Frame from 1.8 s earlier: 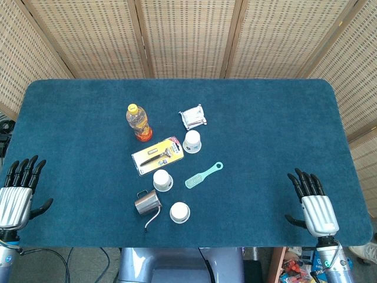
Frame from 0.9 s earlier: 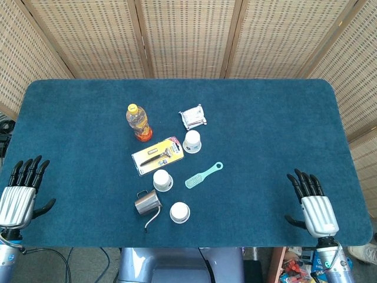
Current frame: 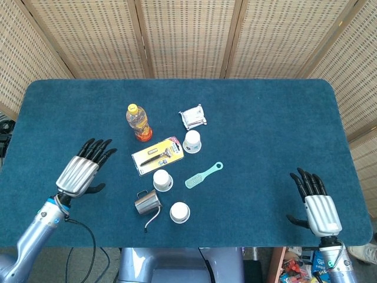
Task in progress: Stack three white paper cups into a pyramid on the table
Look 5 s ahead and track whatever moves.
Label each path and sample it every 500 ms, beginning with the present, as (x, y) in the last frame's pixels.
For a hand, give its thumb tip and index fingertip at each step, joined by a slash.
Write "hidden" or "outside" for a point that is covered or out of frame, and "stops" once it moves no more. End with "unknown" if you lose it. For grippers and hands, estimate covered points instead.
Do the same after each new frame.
white paper cup: (163, 180) (163, 180) (163, 180) (163, 180) (164, 180) (166, 177) (186, 178) (206, 191) (212, 202) (208, 209) (200, 212)
left robot hand: (104, 185)/(116, 150) (133, 184)/(149, 154) (149, 186)/(165, 160) (156, 186)/(172, 162) (158, 186)/(172, 163) (159, 183)/(172, 160) (177, 186)/(192, 162) (196, 199)/(214, 175) (203, 209)/(222, 187) (199, 215)/(221, 194) (192, 219)/(214, 198)
right robot hand: (287, 215)/(290, 174) (291, 213)/(297, 171) (294, 211)/(302, 170) (297, 210)/(306, 168) (298, 208)/(309, 167) (298, 209)/(309, 166) (299, 209)/(310, 166) (301, 207)/(314, 165) (303, 206)/(316, 164) stops

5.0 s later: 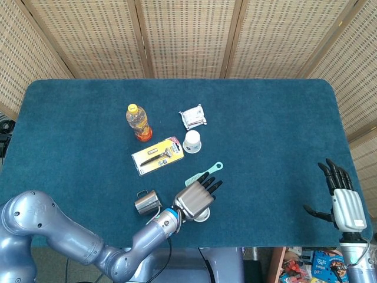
left robot hand: (192, 219)/(214, 198) (190, 221)/(212, 198) (187, 212)/(211, 186) (152, 193)/(166, 166) (95, 199)/(100, 170) (73, 206)/(75, 178) (70, 206)/(72, 178) (71, 204)/(72, 176) stops
right robot hand: (304, 206)/(319, 163) (304, 205)/(319, 163) (304, 205)/(319, 163) (299, 207)/(313, 164) (295, 208)/(305, 166) (276, 200)/(280, 159) (235, 184)/(231, 144) (196, 165)/(184, 128) (195, 155)/(183, 122) (196, 153)/(188, 124) (199, 152)/(192, 127)

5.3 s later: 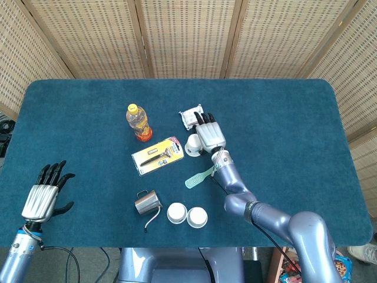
white paper cup: (194, 145) (193, 147) (197, 146) (203, 149) (213, 171) (217, 191) (216, 203) (211, 208) (204, 211) (196, 214) (192, 214)
right robot hand: (200, 152)/(194, 128) (199, 154)/(192, 130) (203, 152)/(197, 128) (210, 156)/(203, 130) (220, 179)/(214, 152) (226, 201)/(219, 173) (225, 213)/(217, 185) (220, 217)/(212, 190) (213, 219)/(205, 193) (205, 222)/(196, 196) (200, 222)/(191, 196)

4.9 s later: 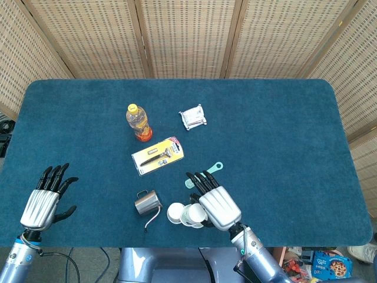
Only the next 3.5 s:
left robot hand: (75, 206)/(78, 179) (75, 206)/(77, 179) (75, 206)/(77, 179) (75, 206)/(77, 179) (74, 206)/(76, 178) (73, 206)/(75, 177) (64, 206)/(63, 172) (55, 205)/(53, 169)
right robot hand: (201, 222)/(192, 196) (199, 221)/(189, 194) (199, 220)/(186, 193) (203, 218)/(187, 185) (225, 208)/(212, 173) (252, 199)/(246, 162) (281, 201)/(282, 164) (291, 205)/(295, 167)

